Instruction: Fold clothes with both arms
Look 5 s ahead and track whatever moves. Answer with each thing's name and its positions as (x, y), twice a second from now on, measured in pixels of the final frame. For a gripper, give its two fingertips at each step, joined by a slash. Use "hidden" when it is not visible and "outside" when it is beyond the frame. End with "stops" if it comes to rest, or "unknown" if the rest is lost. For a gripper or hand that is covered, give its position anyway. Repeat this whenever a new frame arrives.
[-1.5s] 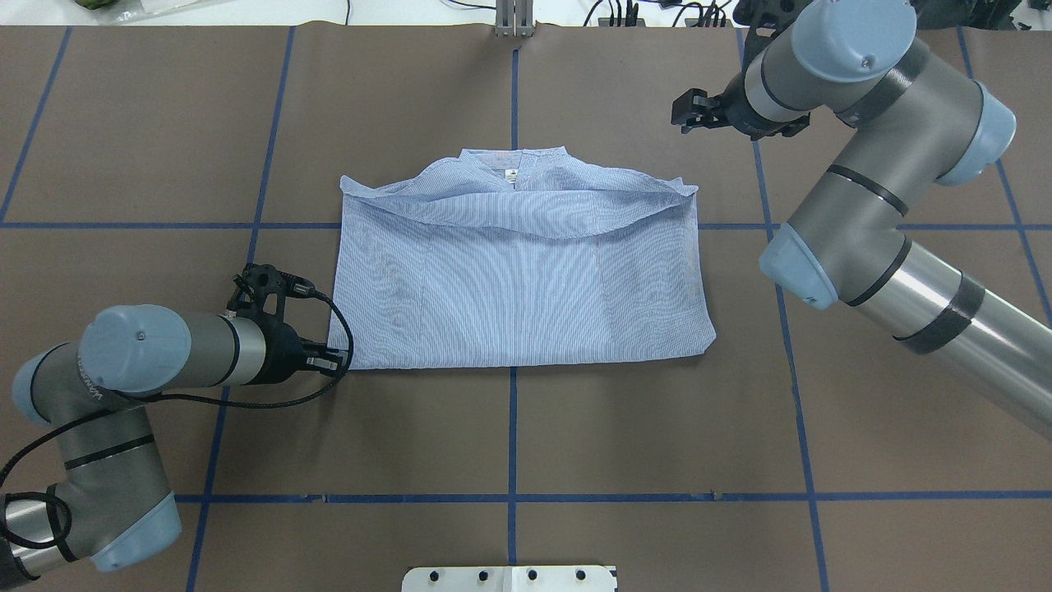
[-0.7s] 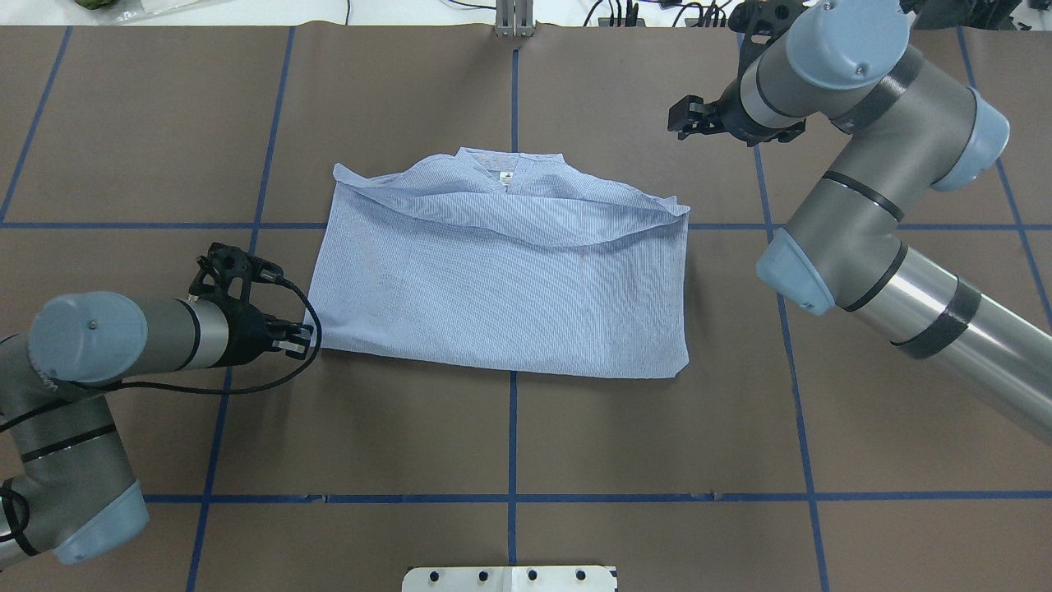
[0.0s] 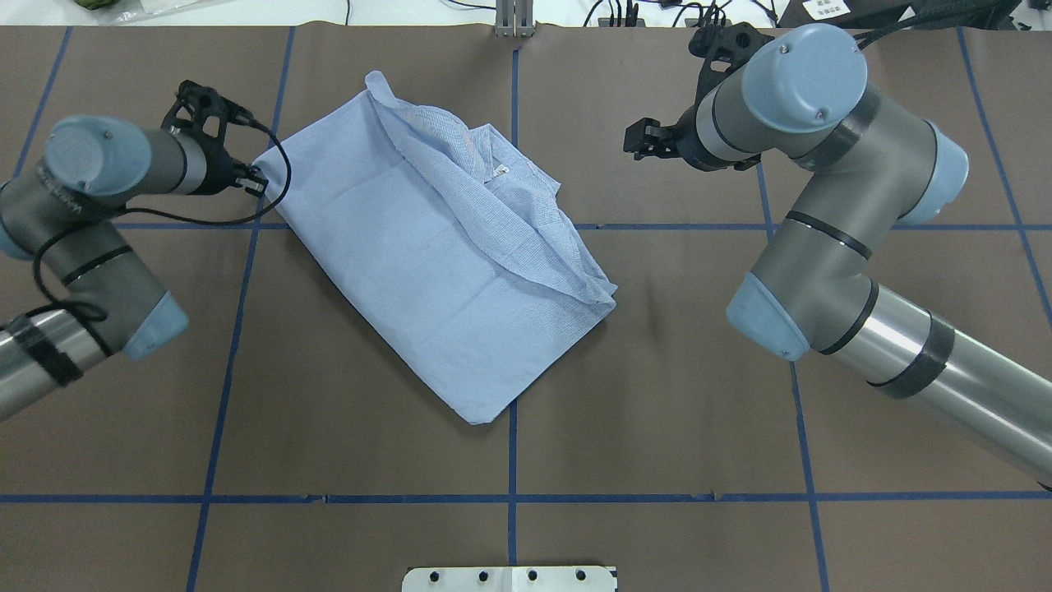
light blue striped shirt: (441, 247) (432, 235) (423, 224) stops
robot's left gripper: (257, 175)/(257, 175) (282, 98)/(284, 99) (267, 98)/(305, 117) (253, 106)/(303, 131) stops
robot's right gripper: (639, 153)/(702, 163) (604, 180)/(667, 193) (578, 207)/(640, 223) (506, 224)/(571, 232) (469, 243)/(525, 232) (457, 262)/(501, 240) (476, 279)/(507, 253) (490, 274)/(507, 258) (481, 282)/(498, 268) (485, 289)/(502, 275) (499, 272)/(501, 270)

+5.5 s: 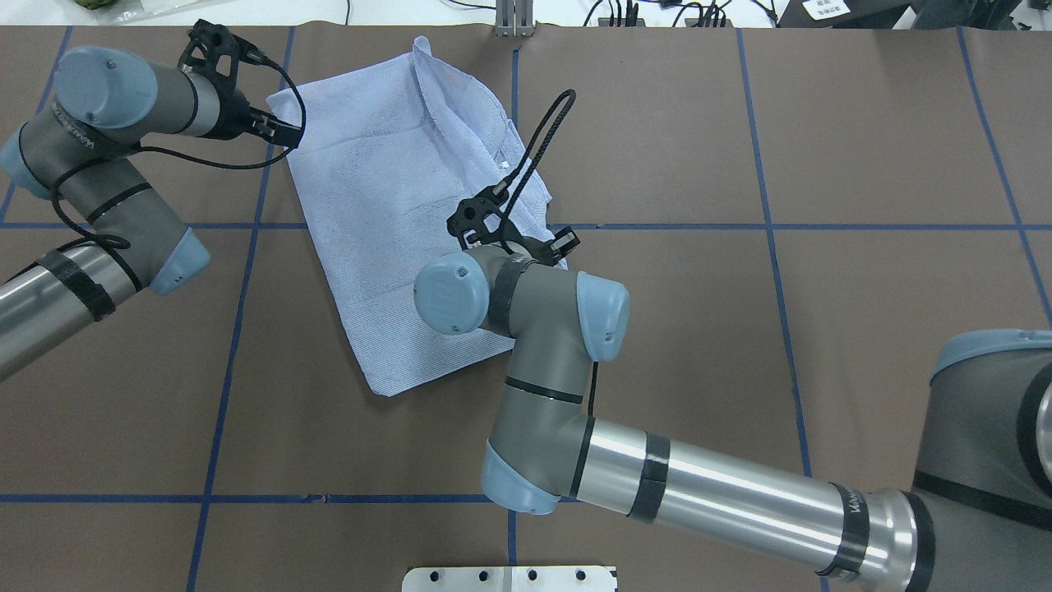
robot's left gripper: (251, 110)/(300, 135) (244, 115)/(293, 140) (245, 115)/(294, 140) (244, 116)/(293, 142) (240, 123)/(289, 149) (239, 124)/(288, 150) (239, 125)/(288, 150) (239, 125)/(288, 150) (239, 125)/(287, 151) (239, 125)/(288, 150) (251, 138)/(301, 156)
robot's right gripper: (558, 252)/(558, 252) (593, 232)/(606, 225) (551, 216)/(606, 201) (556, 216)/(611, 236) (561, 254)/(602, 297) (561, 289)/(602, 330) (560, 293)/(595, 327) (547, 287)/(580, 318) (545, 287)/(574, 315) (556, 297)/(561, 302) (553, 296)/(554, 297)

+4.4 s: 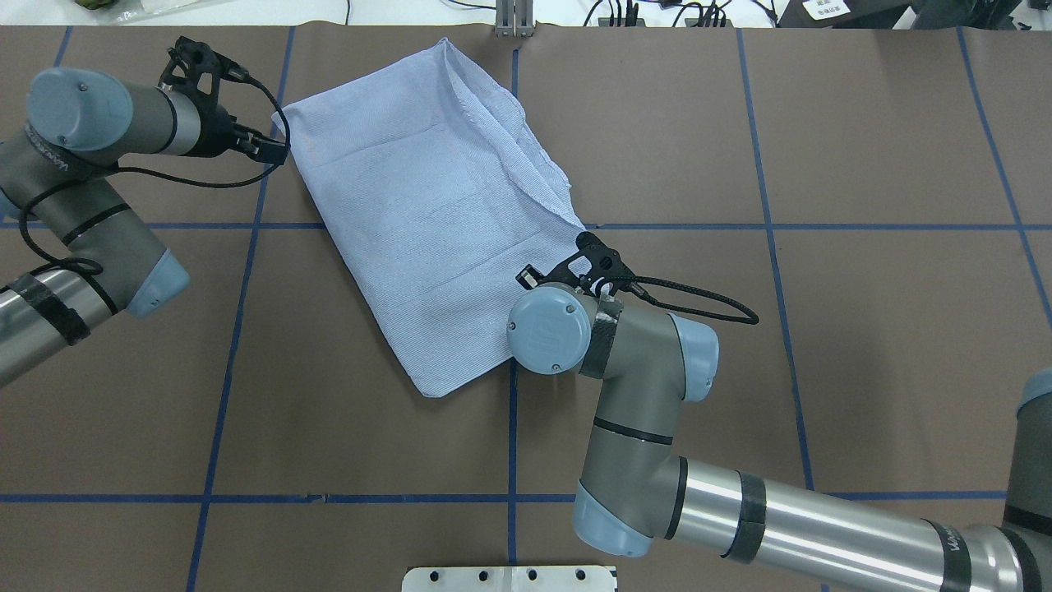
light blue striped shirt: (442, 217) (442, 217) (442, 217) (442, 217) (442, 217) (442, 217) (442, 217) (446, 219) (463, 237) (498, 292) (516, 343)
robot's left gripper: (239, 125)/(288, 150) (248, 129)/(298, 149) (280, 237)/(330, 238) (351, 352)/(394, 331) (397, 387)/(433, 364) (407, 399)/(441, 378) (419, 390)/(446, 373) (433, 378)/(446, 370) (463, 371)/(463, 371) (475, 393)/(475, 393) (422, 424)/(422, 424)
robot's right gripper: (552, 293)/(566, 306) (553, 296)/(554, 297) (554, 294)/(555, 296) (554, 293)/(556, 294) (554, 291)/(555, 292) (555, 291)/(556, 292) (554, 291)/(555, 292) (556, 290)/(557, 292) (580, 317)/(581, 319) (589, 404)/(591, 405) (617, 465)/(619, 466)

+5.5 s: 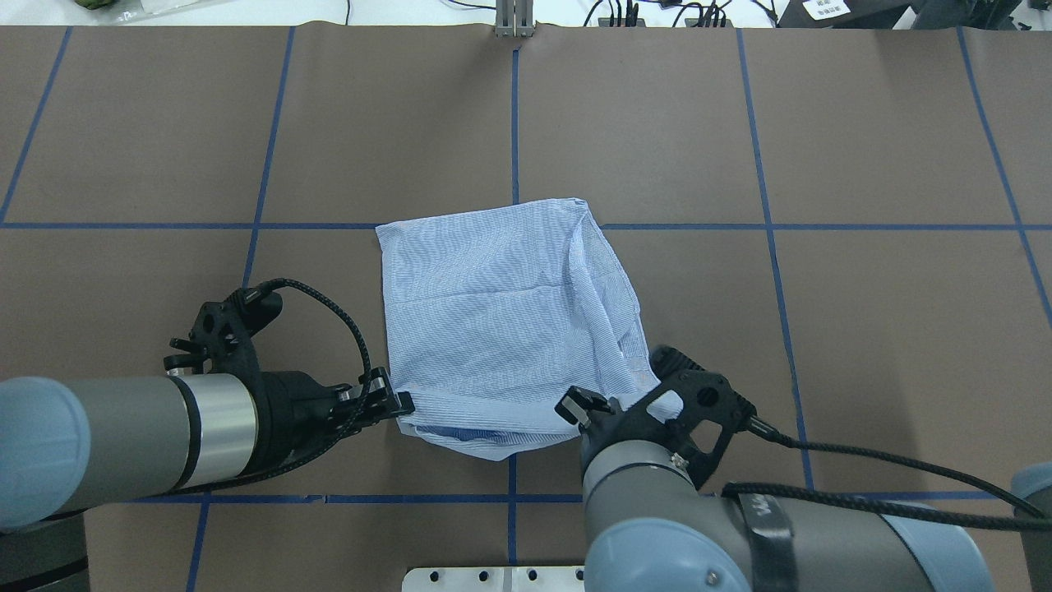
light blue striped shirt: (511, 329) (508, 315) (507, 302) (506, 294) (506, 288) stops
robot's left gripper: (411, 401)/(411, 401) (418, 328)/(418, 328) (411, 249)/(412, 249) (401, 210)/(401, 210) (394, 215)/(395, 215) (371, 210)/(410, 206) (260, 206)/(317, 217) (59, 173)/(120, 207) outside outside outside
robot's right gripper: (610, 407)/(612, 408) (576, 311)/(578, 313) (548, 241)/(550, 242) (536, 210)/(537, 210) (536, 214)/(538, 214) (507, 186)/(544, 203) (561, 149)/(624, 166) (783, 127)/(856, 124) outside outside outside

